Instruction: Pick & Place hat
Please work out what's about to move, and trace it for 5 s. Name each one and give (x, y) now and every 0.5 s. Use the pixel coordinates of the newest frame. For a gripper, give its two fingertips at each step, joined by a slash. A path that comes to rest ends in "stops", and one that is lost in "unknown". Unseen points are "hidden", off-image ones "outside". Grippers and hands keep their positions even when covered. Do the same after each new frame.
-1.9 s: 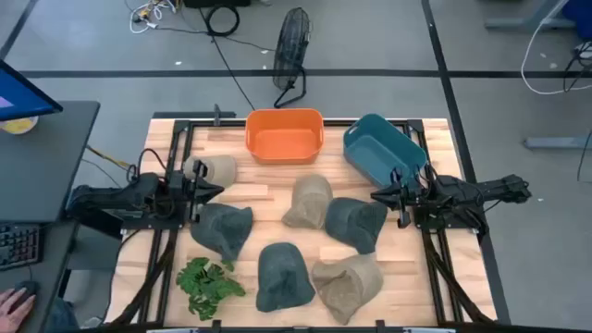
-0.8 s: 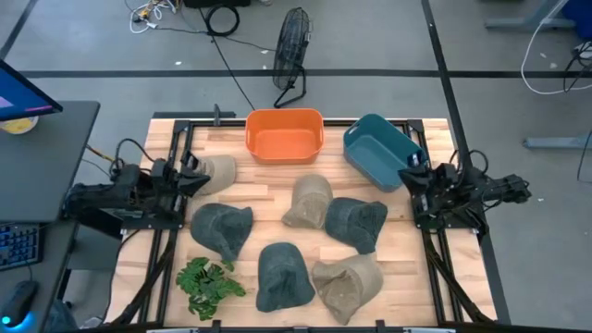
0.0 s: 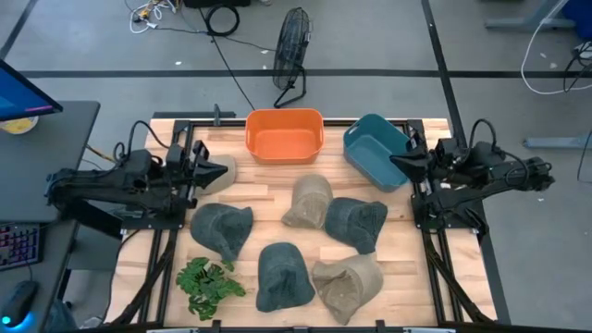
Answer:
dark gray cap: (222, 230) (222, 230) (222, 230) (222, 230) (222, 230) (222, 230) (222, 230) (222, 231) (230, 222) (253, 195) (271, 143)
robot's left gripper: (229, 169)/(229, 169) (234, 164)/(234, 164) (242, 154)/(241, 160) (263, 164)/(264, 173) (259, 182)/(262, 188) (236, 208)/(241, 213) (223, 211)/(229, 217) (220, 215)/(227, 221) (223, 223)/(224, 223) (250, 184)/(250, 184) (266, 128)/(266, 128)
robot's right gripper: (390, 159)/(389, 157) (371, 159)/(371, 157) (348, 169)/(349, 162) (334, 186)/(336, 175) (330, 189)/(332, 178) stops

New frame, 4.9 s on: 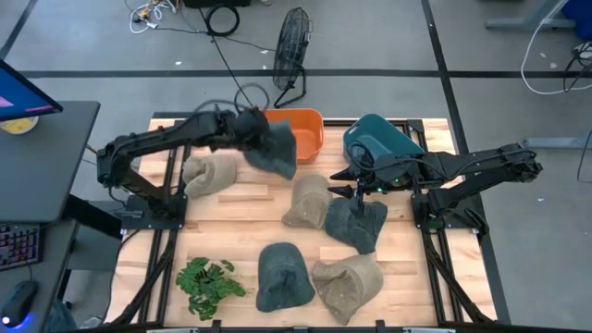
dark gray cap: (270, 148) (277, 125) (279, 138) (267, 139) (267, 140) (267, 145) stops
orange plastic bin: (284, 136) (284, 136) (285, 138) (275, 140) stops
robot's left gripper: (263, 138)/(263, 138) (271, 116)/(271, 116) (273, 131)/(273, 131) (263, 131)/(264, 131) (260, 135)/(263, 136) (266, 133)/(273, 137) (277, 177)/(279, 184) (278, 227)/(280, 240) (274, 261)/(277, 275) (278, 263)/(281, 276) (276, 262)/(278, 271)

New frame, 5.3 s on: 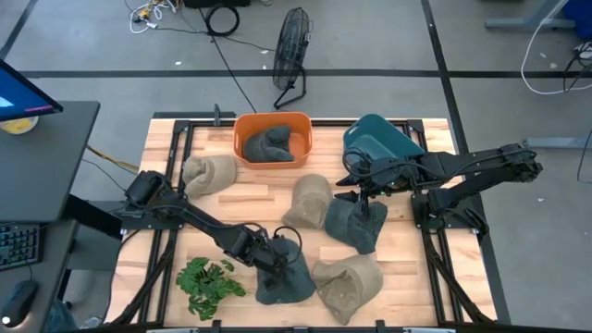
dark gray cap: (284, 274) (289, 264) (287, 211) (280, 162) (275, 133) (273, 129) (272, 133) (271, 137) (272, 141) stops
robot's left gripper: (278, 264)/(278, 264) (280, 255)/(280, 255) (273, 200)/(273, 200) (269, 153)/(269, 153) (267, 119)/(267, 119) (268, 125)/(268, 125) (265, 126)/(265, 126) (265, 128)/(265, 128) (267, 138)/(268, 138) (270, 135)/(270, 135) (270, 128)/(276, 129)

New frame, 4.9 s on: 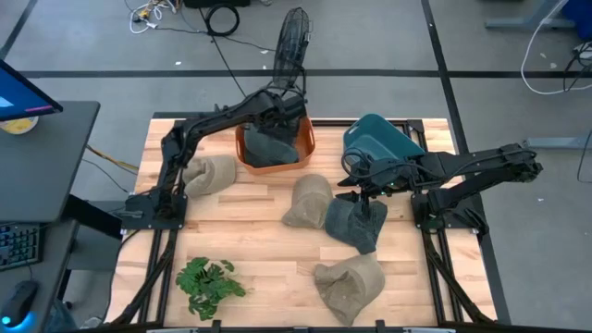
robot's left gripper: (269, 129)/(273, 129) (264, 133)/(274, 134) (270, 136)/(271, 137) (264, 142)/(265, 142) (261, 138)/(262, 138) (262, 146)/(264, 146) (255, 147)/(263, 149) (272, 161)/(280, 165) (283, 184)/(290, 188) stops
robot's right gripper: (336, 196)/(338, 185) (336, 196)/(338, 185) (336, 196)/(338, 185) (337, 196)/(338, 185) (337, 196)/(339, 186) (337, 196)/(339, 186) (337, 196)/(338, 185) (338, 200)/(340, 189) (363, 215)/(366, 206) (363, 219)/(369, 211) (354, 235)/(360, 225)

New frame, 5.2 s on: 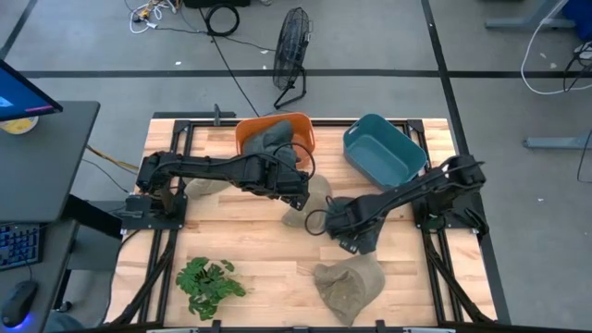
dark gray cap: (270, 145) (270, 145) (270, 145) (270, 145) (270, 145) (270, 145) (270, 145) (270, 145) (270, 145) (266, 147) (258, 151)
dark gray cap: (356, 223) (356, 218) (353, 199) (341, 184) (328, 179) (312, 171) (287, 154) (271, 142) (273, 144) (269, 146) (262, 149)
orange plastic bin: (276, 143) (276, 143) (276, 143) (276, 143) (276, 143) (276, 143) (276, 143) (276, 143) (275, 144) (271, 145) (262, 148)
robot's left gripper: (283, 185)/(290, 190) (280, 185)/(288, 189) (281, 179)/(289, 182) (309, 176)/(316, 179) (309, 175)/(316, 179) (311, 175)/(311, 176) (278, 147)/(279, 147) (283, 133)/(283, 133) (299, 136)/(300, 137) (286, 145)/(288, 145) (274, 146)/(281, 149)
robot's right gripper: (354, 235)/(359, 225) (358, 233)/(359, 232) (356, 208)/(356, 208) (339, 198)/(339, 198) (327, 192)/(327, 192) (325, 193)/(326, 188) (328, 198)/(331, 186) stops

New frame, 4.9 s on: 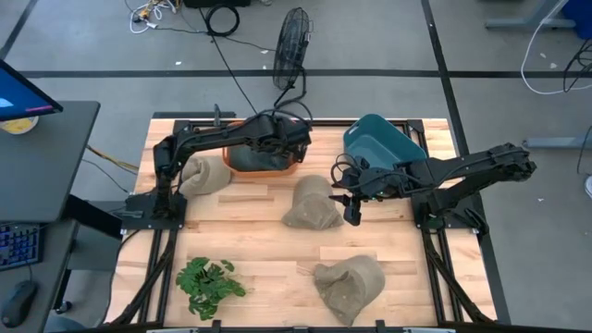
robot's left gripper: (277, 146)/(283, 148) (266, 140)/(273, 143) (266, 133)/(267, 133) (276, 131)/(276, 131) (265, 139)/(269, 140) (257, 141)/(269, 145) (282, 119)/(283, 119) (258, 133)/(258, 133) (261, 151)/(261, 151) (269, 143)/(269, 143) (281, 153)/(284, 155)
robot's right gripper: (329, 197)/(332, 187) (325, 193)/(328, 182) (321, 165)/(321, 164) (313, 158)/(313, 158) (312, 157)/(312, 157) (313, 158)/(313, 158) (312, 162)/(312, 161) (314, 163)/(314, 163) (314, 163)/(314, 163) (314, 163)/(314, 163) (327, 171)/(327, 171)

